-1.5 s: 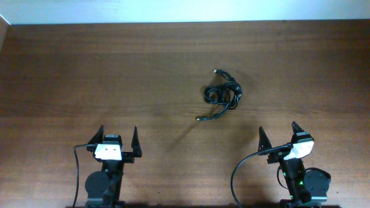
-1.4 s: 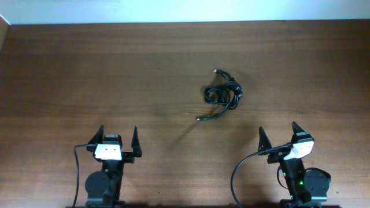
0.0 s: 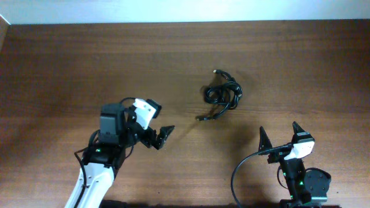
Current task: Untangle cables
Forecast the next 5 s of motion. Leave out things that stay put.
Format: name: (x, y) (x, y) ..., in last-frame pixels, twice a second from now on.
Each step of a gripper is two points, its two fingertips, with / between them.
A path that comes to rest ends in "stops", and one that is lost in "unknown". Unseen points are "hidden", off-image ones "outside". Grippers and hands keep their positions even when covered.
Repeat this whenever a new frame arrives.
tangled black cables: (223, 95) (223, 95) (223, 95) (220, 100) (211, 110) (206, 117) (202, 122) (198, 127) (200, 141) (211, 154) (219, 149)
robot's left gripper: (151, 110)/(172, 126) (186, 95)/(201, 119) (214, 84)/(227, 107) (194, 76)/(214, 91) (182, 101)/(202, 116) (196, 114)/(196, 115) (188, 111)/(188, 112) (175, 120)/(175, 121) (179, 129)/(180, 130) (200, 140)/(200, 141) (208, 139)/(208, 140)
robot's right gripper: (262, 127)/(292, 123) (262, 127)/(292, 123) (262, 127)/(292, 123) (262, 127)/(292, 123) (262, 127)/(292, 123) (262, 127)/(292, 123) (263, 127)/(293, 123) (250, 155)/(274, 136) (239, 157)/(249, 132) (240, 172)/(241, 147) (240, 169)/(241, 151)

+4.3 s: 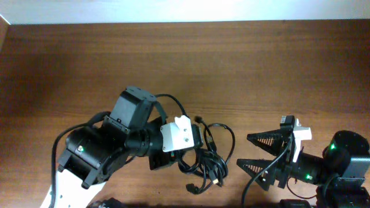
tangled black cables: (208, 158) (217, 150) (221, 149) (227, 141) (228, 143) (228, 147) (238, 124) (235, 105) (222, 110) (226, 117) (242, 128)
robot's left gripper: (191, 145)/(191, 146) (203, 136)/(203, 137) (215, 144)/(215, 145) (208, 126)/(208, 127) (197, 113)/(198, 114) (208, 130)/(208, 131) (205, 103)/(206, 103) (200, 94)/(200, 94) (192, 105)/(193, 105) (203, 121)/(204, 121) (227, 132)/(227, 132)
robot's right gripper: (238, 160)/(247, 137) (240, 173)/(241, 147) (240, 165)/(241, 155) (240, 162)/(241, 154) (240, 163)/(241, 152) (239, 162)/(244, 145) (240, 157)/(248, 143) (246, 150)/(259, 141) (253, 138)/(271, 138) (249, 144)/(263, 155) (260, 136)/(262, 151)

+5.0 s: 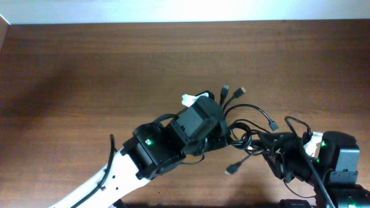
tangled black cables: (242, 128) (250, 150) (246, 149) (243, 146) (240, 142) (238, 139) (237, 138) (236, 139) (232, 138) (227, 138) (223, 138)
robot's left gripper: (227, 132)/(227, 132) (186, 118)/(221, 120) (232, 136)/(239, 175) (239, 154)/(239, 157) (230, 142)/(231, 143) (230, 146)/(230, 148) (227, 142)/(228, 144) (230, 146)/(230, 147) (216, 131)/(217, 133) (191, 113)/(192, 113) (210, 133)/(211, 134)
robot's right gripper: (260, 136)/(262, 151) (265, 147)/(265, 147) (252, 141)/(253, 141) (247, 140)/(247, 140) (250, 135)/(257, 143) (251, 135)/(255, 138) (240, 142)/(243, 139) (243, 139)/(243, 139) (261, 139)/(261, 139) (256, 139)/(263, 142) (238, 134)/(249, 135)

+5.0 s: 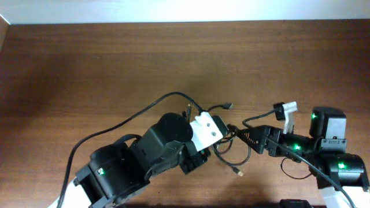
tangled black cables: (223, 138) (218, 136) (214, 135) (209, 134) (204, 137) (217, 150) (231, 163) (234, 165) (230, 161) (222, 168) (238, 182)
robot's left gripper: (210, 133)/(211, 134) (226, 128)/(227, 129) (216, 136)/(216, 137) (191, 127)/(192, 128) (198, 124)/(199, 125) (229, 155)/(229, 157) (236, 140)/(241, 175) (207, 136)/(221, 175) (208, 125)/(223, 149) (205, 150)/(205, 151) (239, 163)/(239, 164)
robot's right gripper: (238, 134)/(249, 135) (237, 135)/(246, 135) (249, 135)/(253, 137) (255, 138)/(258, 140) (251, 141)/(264, 142) (238, 168)/(247, 150) (242, 162)/(242, 162) (243, 149)/(243, 149) (243, 149)/(243, 149) (241, 149)/(248, 133) (243, 165)/(242, 148)

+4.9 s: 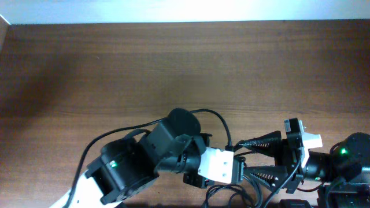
tangled black cables: (238, 184) (238, 177) (237, 163) (247, 158) (259, 170) (216, 127) (211, 143) (199, 155) (198, 166) (205, 176) (208, 173)
robot's left gripper: (232, 164)/(232, 165) (241, 159)/(240, 164) (204, 123)/(225, 163) (227, 115)/(244, 166) (251, 143)/(253, 154) (204, 107)/(206, 110) (201, 123)/(202, 125) (192, 136)/(193, 139) (190, 147)/(191, 150) (209, 156)/(209, 159) (211, 156)/(210, 158)
robot's right gripper: (243, 168)/(242, 145) (243, 158)/(243, 158) (250, 138)/(250, 138) (271, 137)/(271, 137) (268, 142)/(268, 142) (254, 110)/(253, 102) (240, 86)/(241, 90) (196, 139)/(220, 125) (214, 162)/(227, 136) (211, 167)/(219, 144) (215, 154)/(215, 154)

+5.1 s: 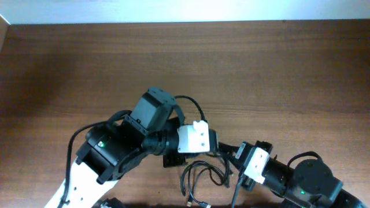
tangled black cables: (208, 172) (218, 145) (209, 148) (209, 149) (209, 152) (205, 160) (200, 174) (198, 189) (198, 188) (194, 176) (194, 188)
robot's left gripper: (207, 145)/(207, 153) (172, 100)/(201, 116) (182, 113)/(201, 115) (190, 122)/(207, 124) (187, 118)/(206, 120) (171, 116)/(193, 115) (171, 136)/(178, 182) (184, 166)/(181, 199) (183, 183)/(183, 183) (178, 147)/(178, 147) (144, 114)/(150, 115)
robot's right gripper: (218, 146)/(218, 145) (232, 124)/(232, 123) (225, 128)/(225, 127) (224, 131)/(225, 130) (221, 137)/(221, 136) (217, 142)/(217, 142) (209, 170)/(209, 169) (208, 193)/(208, 192) (208, 196)/(208, 196) (206, 186)/(206, 185) (208, 194)/(208, 193)

